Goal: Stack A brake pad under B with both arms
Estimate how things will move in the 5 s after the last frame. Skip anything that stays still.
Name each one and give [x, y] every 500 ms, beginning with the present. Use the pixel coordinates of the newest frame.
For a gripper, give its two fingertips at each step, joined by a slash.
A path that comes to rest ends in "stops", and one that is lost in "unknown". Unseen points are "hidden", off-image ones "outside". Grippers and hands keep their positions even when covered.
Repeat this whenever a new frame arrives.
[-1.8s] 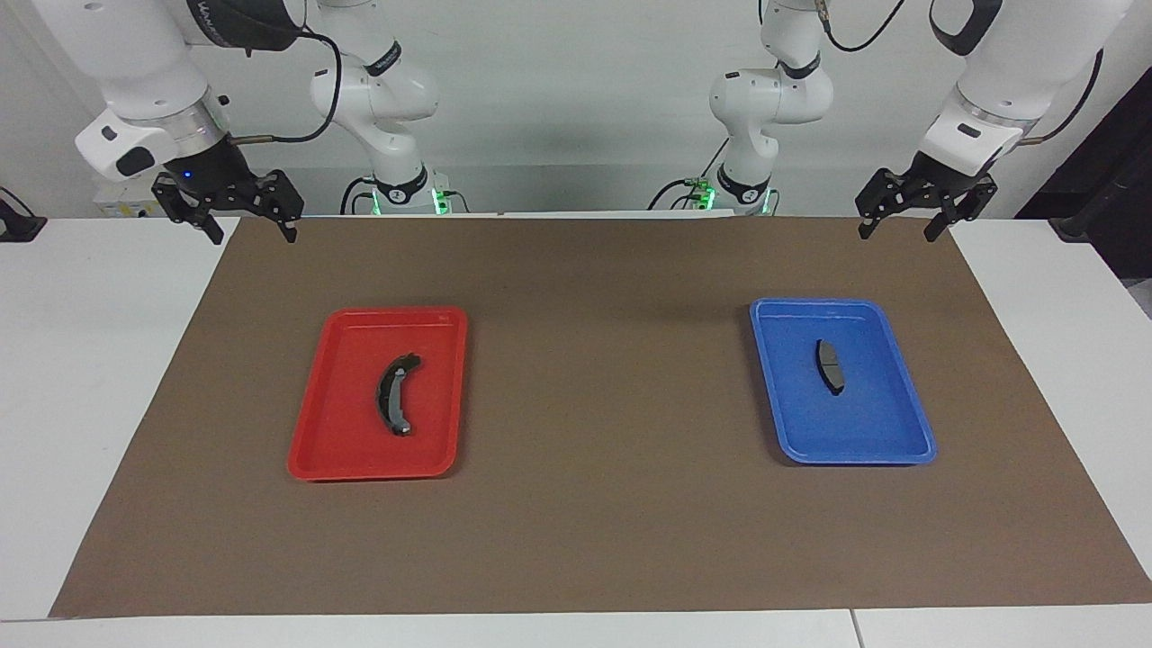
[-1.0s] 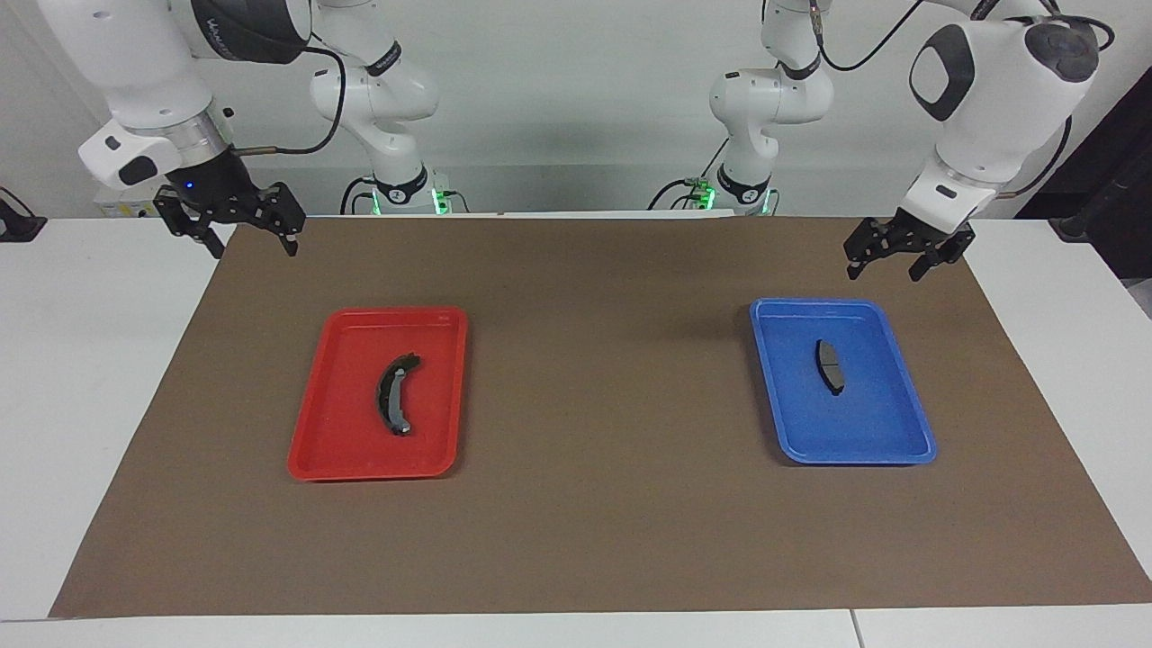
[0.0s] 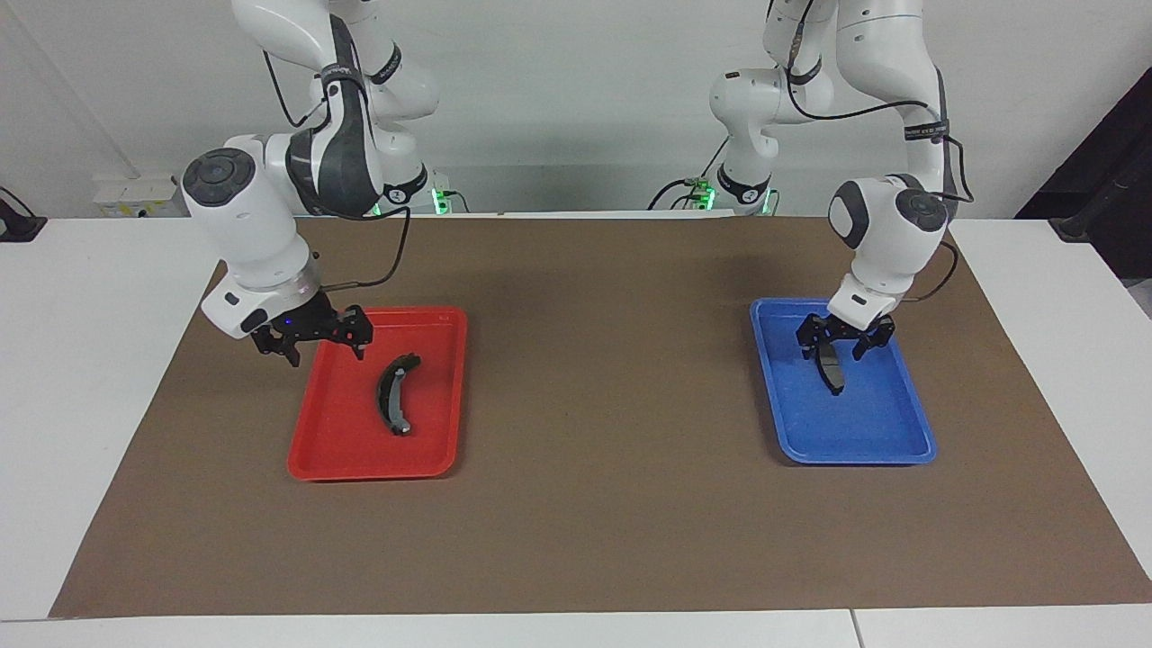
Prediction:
long curved brake shoe: [396, 394] [396, 394] [396, 394] [396, 394] [396, 394] [396, 394] [395, 394] [383, 391] [376, 389] [369, 389] [365, 391]
small dark brake pad: [830, 365] [830, 365] [830, 365] [830, 365] [857, 367] [762, 345] [647, 337] [602, 371] [576, 373] stops
robot's left gripper: [809, 358]/[856, 358] [808, 365]/[853, 364] [808, 367]/[849, 367] [820, 368]/[840, 368] [848, 365]/[870, 365] [754, 339]/[777, 336] [630, 336]/[653, 332] [591, 374]/[612, 370] [566, 374]/[587, 372] [556, 377]/[576, 376] [554, 383]/[588, 379]
robot's right gripper: [299, 363]/[359, 357] [334, 375]/[385, 372] [353, 395]/[396, 392] [372, 401]/[414, 399] [372, 400]/[413, 398] [377, 400]/[406, 398] [378, 400]/[401, 398] [366, 396]/[390, 394] [359, 395]/[384, 392] [352, 394]/[377, 392] [348, 394]/[373, 392]

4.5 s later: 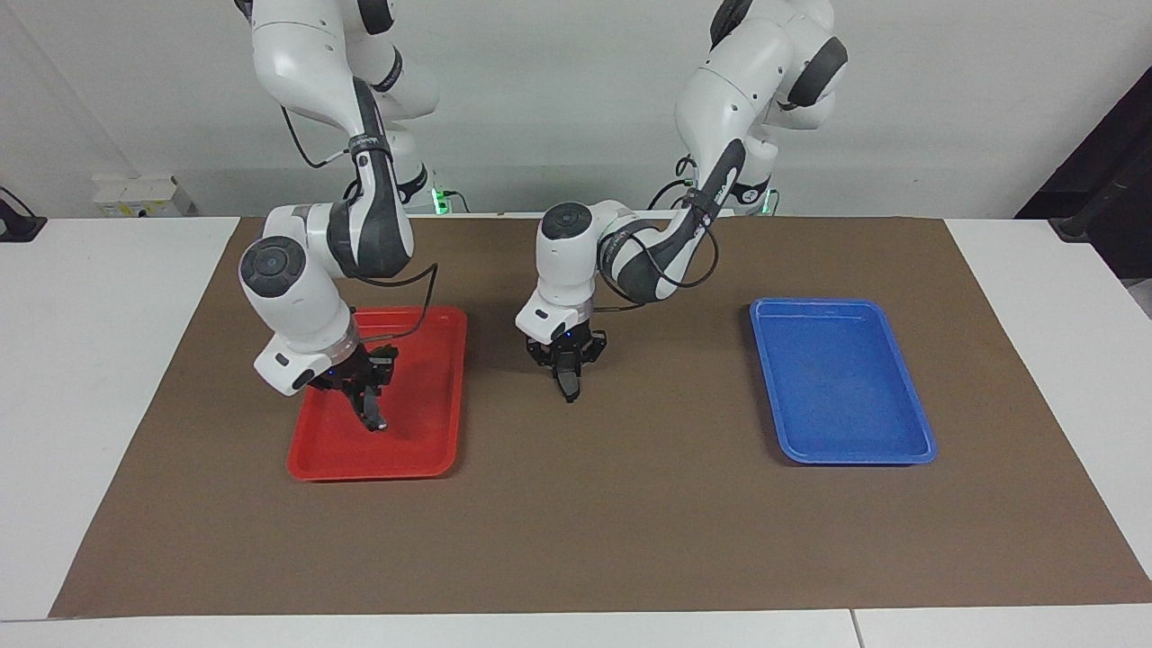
long curved brake shoe: [369, 389] [365, 391] [388, 386] [456, 372] [553, 367] [567, 371] stops
robot's left gripper: [556, 377]/[576, 376] [554, 383]/[589, 380] [586, 384]/[636, 373] [677, 332]/[734, 320] [821, 295]/[882, 288] [865, 257]/[924, 252] [858, 254]/[917, 250] [857, 255]/[916, 250] stops
robot's right gripper: [352, 394]/[377, 392] [348, 394]/[373, 392] [350, 391]/[376, 388] [434, 377]/[459, 371] [527, 371]/[551, 367] [547, 378]/[569, 373] [554, 377]/[577, 373] [555, 378]/[577, 373] [552, 379]/[574, 375] [552, 379]/[574, 375] [541, 376]/[588, 367]

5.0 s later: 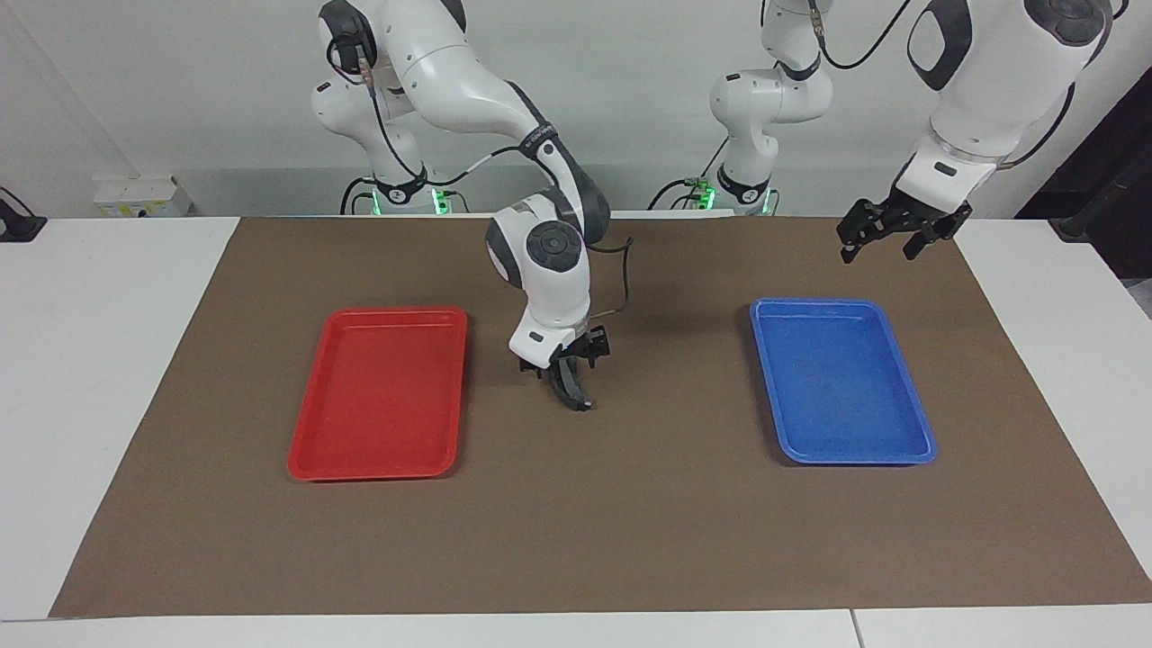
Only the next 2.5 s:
robot's right gripper: [541, 376]/[589, 367] [501, 362]/[554, 356] [388, 327]/[447, 329] [284, 270]/[347, 272] [247, 259]/[311, 264] [221, 243]/[286, 249]

